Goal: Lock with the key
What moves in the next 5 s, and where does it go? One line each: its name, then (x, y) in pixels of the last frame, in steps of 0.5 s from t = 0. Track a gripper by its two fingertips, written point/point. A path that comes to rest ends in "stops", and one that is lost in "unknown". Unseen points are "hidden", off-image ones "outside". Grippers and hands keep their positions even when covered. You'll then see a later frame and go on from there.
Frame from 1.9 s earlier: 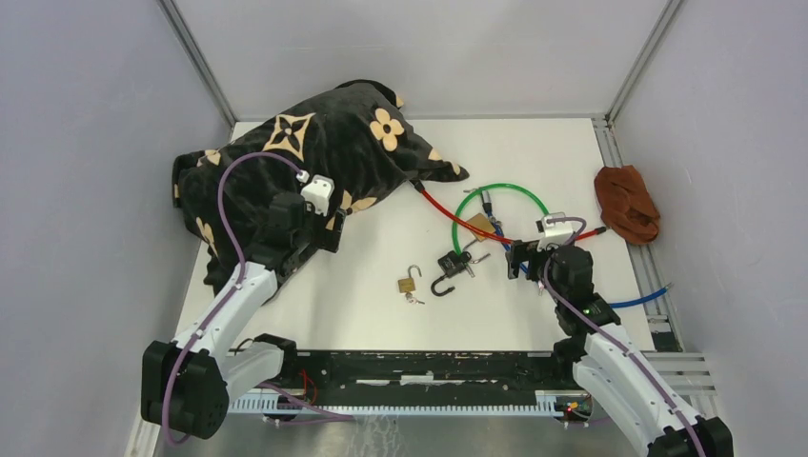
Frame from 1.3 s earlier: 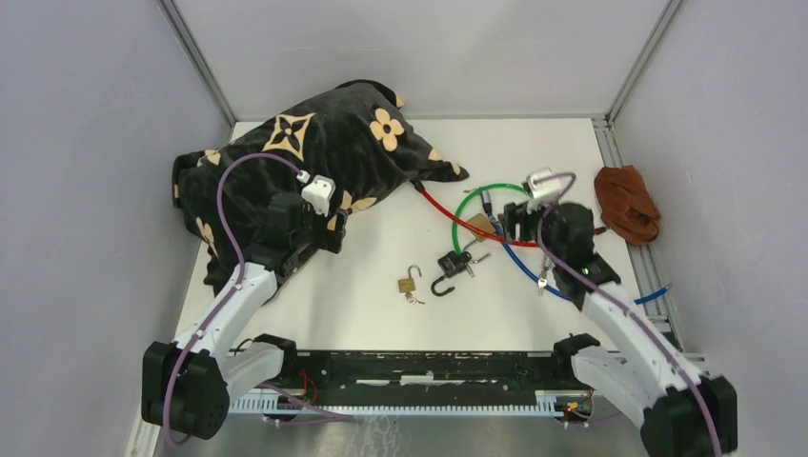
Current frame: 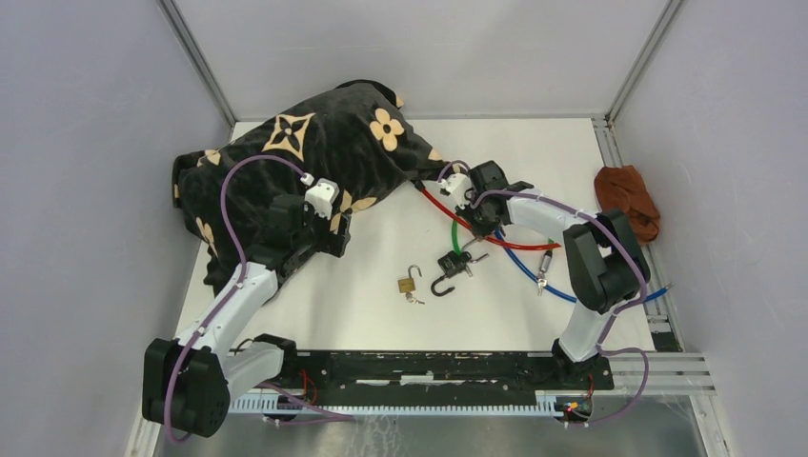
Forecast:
red cable lock: (490, 232) (482, 233) (464, 242) (458, 252) (440, 243) (416, 237) (401, 237) (407, 244) (414, 250) (412, 249) (411, 222)
small brass padlock: (409, 283) (409, 283) (409, 283) (409, 283) (409, 283) (409, 283) (405, 281) (395, 276) (379, 269) stops
small silver key: hidden hidden hidden hidden hidden hidden (444, 284) (422, 287) (400, 279) (394, 275) (389, 270)
robot's left gripper: (317, 224)/(348, 236) (322, 214)/(349, 227) (371, 238)/(391, 259) (411, 239)/(434, 258) (425, 236)/(441, 248) (419, 250)/(421, 251) (391, 282)/(391, 285) (373, 275)/(373, 279) (359, 266)/(358, 270) (358, 266)/(357, 269) (366, 226)/(373, 255)
robot's right gripper: (477, 231)/(477, 231) (455, 207)/(455, 207) (431, 225)/(431, 225) (423, 214)/(423, 214) (417, 214)/(417, 214) (416, 220)/(426, 213) (442, 227)/(466, 190) (458, 250)/(472, 207) (472, 254)/(485, 205) (443, 262)/(443, 233) (438, 239)/(439, 235)

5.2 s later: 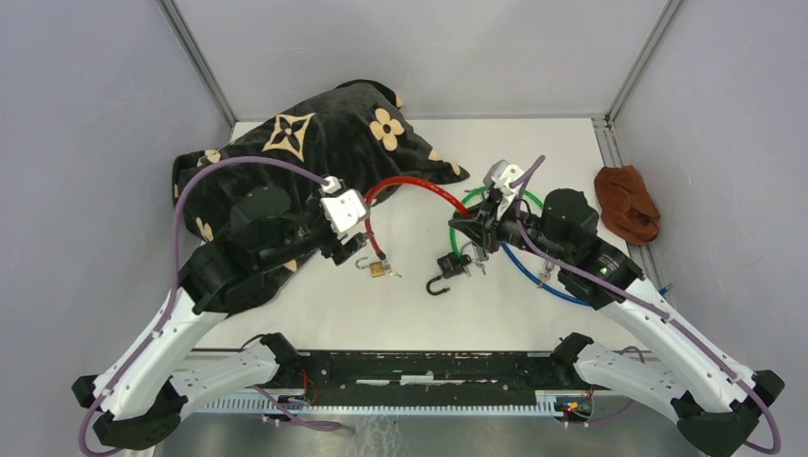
red cable lock: (410, 198) (407, 209) (402, 221) (396, 231) (396, 234) (398, 247) (398, 252) (398, 247) (398, 238) (394, 224) (391, 213)
small silver key: (386, 266) (413, 285) (434, 302) (406, 306) (348, 303) (350, 312) (354, 317) (355, 317) (357, 314) (360, 308) (365, 304)
robot's left gripper: (353, 197)/(373, 231) (375, 186)/(402, 209) (396, 219)/(423, 225) (389, 237)/(390, 238) (379, 269)/(380, 272) (376, 281)/(376, 284) (378, 284)/(378, 287) (378, 284)/(379, 287) (373, 274)/(376, 282) (373, 270)/(385, 294) (371, 259)/(389, 288)
robot's right gripper: (451, 218)/(453, 215) (441, 227)/(443, 225) (404, 257)/(407, 255) (403, 279)/(422, 250) (437, 239)/(466, 206) (452, 232)/(481, 199) (447, 230)/(468, 204) (453, 219)/(465, 205) (456, 203)/(457, 201) (450, 193)/(453, 190) (440, 178)/(442, 175)

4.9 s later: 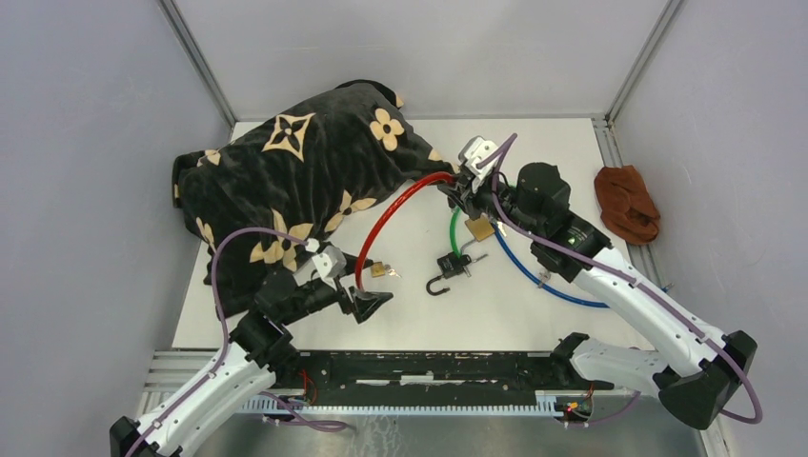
red cable lock: (390, 213) (393, 213) (396, 212) (392, 209) (361, 194) (302, 206) (283, 208) (276, 205) (270, 204) (260, 191) (250, 187)
small silver key: (362, 303) (375, 309) (387, 316) (384, 314) (379, 267) (350, 246) (346, 246) (343, 247) (338, 247) stops
robot's left gripper: (373, 262)/(392, 291) (369, 265)/(380, 294) (384, 290)/(384, 317) (394, 306)/(394, 308) (354, 232)/(356, 233) (298, 223)/(299, 225) (286, 221)/(287, 223) (281, 217)/(281, 218) (275, 212)/(275, 212) stops
robot's right gripper: (442, 181)/(444, 178) (435, 162)/(436, 158) (430, 161)/(432, 157) (430, 161)/(432, 157) (413, 183)/(415, 180) (345, 198)/(346, 195) (326, 206)/(327, 202) (322, 206)/(323, 202) (314, 212)/(315, 208) (311, 221)/(313, 211) (312, 223)/(315, 207)

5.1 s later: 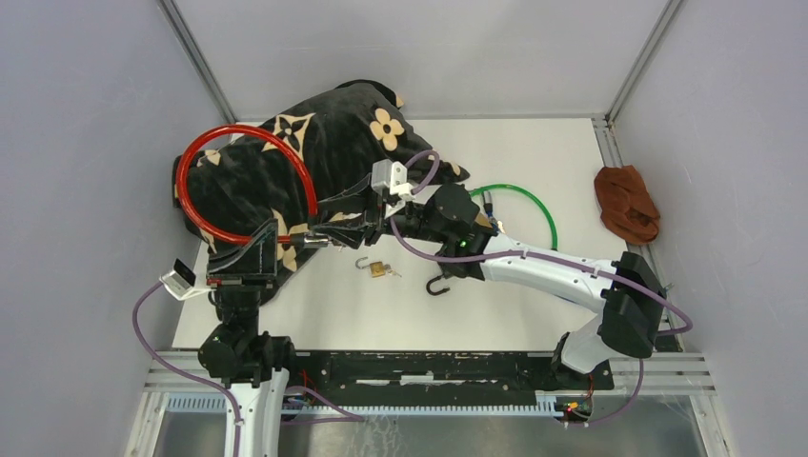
red cable lock: (247, 186) (246, 203) (249, 208) (253, 209) (272, 212) (316, 218) (326, 221) (323, 222) (317, 222) (305, 225) (319, 244)
small silver key: (335, 242) (325, 238) (325, 240) (327, 244) (329, 253) (330, 271) (331, 263) (331, 246) (327, 238) (330, 240) (336, 249)
robot's left gripper: (270, 217)/(270, 218) (279, 231)/(281, 233) (290, 238)/(294, 241) (298, 240)/(301, 243) (322, 235)/(325, 238) (332, 257)/(334, 261) (330, 250)/(332, 254) (329, 249)/(331, 253) (324, 243)/(327, 246) (319, 244)/(322, 247) (334, 268)/(336, 272)
robot's right gripper: (311, 226)/(314, 206) (309, 237)/(308, 211) (317, 251)/(314, 216) (323, 255)/(318, 215) (348, 244)/(350, 209) (358, 230)/(373, 204) (340, 236)/(347, 209) (322, 227)/(324, 207) (316, 225)/(316, 221) (327, 239)/(323, 218) (347, 256)/(337, 212)

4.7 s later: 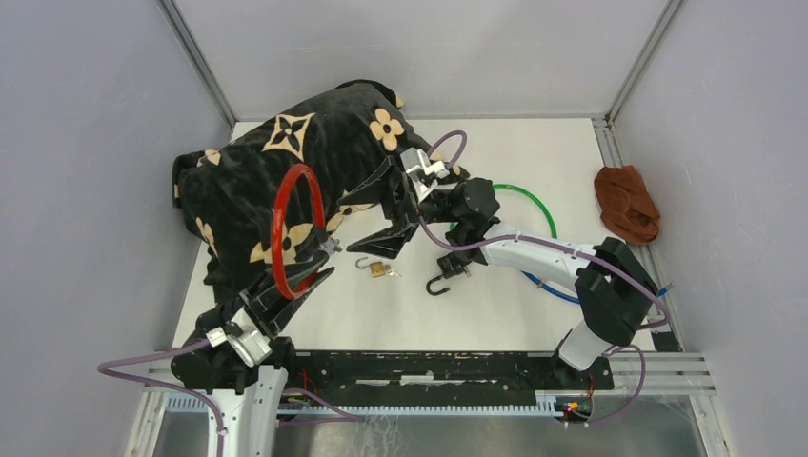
red cable lock: (298, 231) (338, 256) (330, 243) (314, 228) (297, 213) (285, 183) (272, 175) (269, 177) (269, 199) (289, 241) (287, 248)
small silver key: (336, 246) (337, 252) (344, 258) (343, 257) (342, 255) (354, 242) (355, 237) (354, 237) (352, 242) (352, 248) (349, 248)
robot's left gripper: (328, 257)/(330, 261) (335, 269)/(337, 273) (326, 257)/(329, 262) (324, 258)/(327, 262) (322, 250)/(325, 254) (309, 217)/(316, 225) (314, 214)/(322, 225) (318, 221)/(319, 224) (318, 232)/(320, 236) (322, 244)/(324, 248) (315, 240)/(318, 245)
robot's right gripper: (347, 246)/(338, 204) (347, 271)/(334, 228) (332, 269)/(321, 237) (329, 271)/(320, 247) (328, 266)/(324, 253) (334, 245)/(336, 232) (330, 240)/(332, 226) (326, 240)/(328, 227) (336, 261)/(338, 217) (341, 256)/(336, 213) (325, 228)/(325, 226)

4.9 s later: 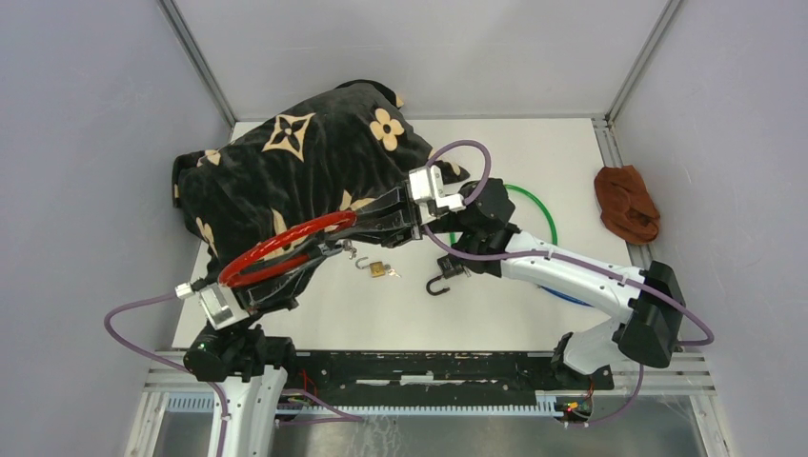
red cable lock: (288, 249) (277, 242) (260, 245) (256, 246) (256, 246) (256, 246) (248, 227) (245, 213) (240, 212) (235, 215) (323, 253)
small silver key: (350, 249) (344, 245) (340, 242) (342, 242) (337, 239) (337, 239) (333, 236) (336, 234) (365, 234) (386, 240) (403, 240)
robot's left gripper: (317, 242)/(320, 246) (307, 234)/(310, 238) (300, 238)/(303, 242) (300, 237)/(303, 242) (300, 237)/(303, 242) (300, 237)/(303, 242) (299, 231)/(301, 234) (297, 225)/(300, 229) (324, 235)/(326, 238) (293, 221)/(295, 224) (332, 247)/(335, 251)
robot's right gripper: (327, 229)/(327, 228) (317, 232)/(315, 218) (327, 267)/(319, 226) (343, 257)/(333, 222) (334, 248)/(327, 230) (331, 245)/(330, 240) (329, 238)/(329, 238) (331, 231)/(331, 231) (361, 242)/(361, 242) (392, 238)/(392, 238) (405, 235)/(405, 235)

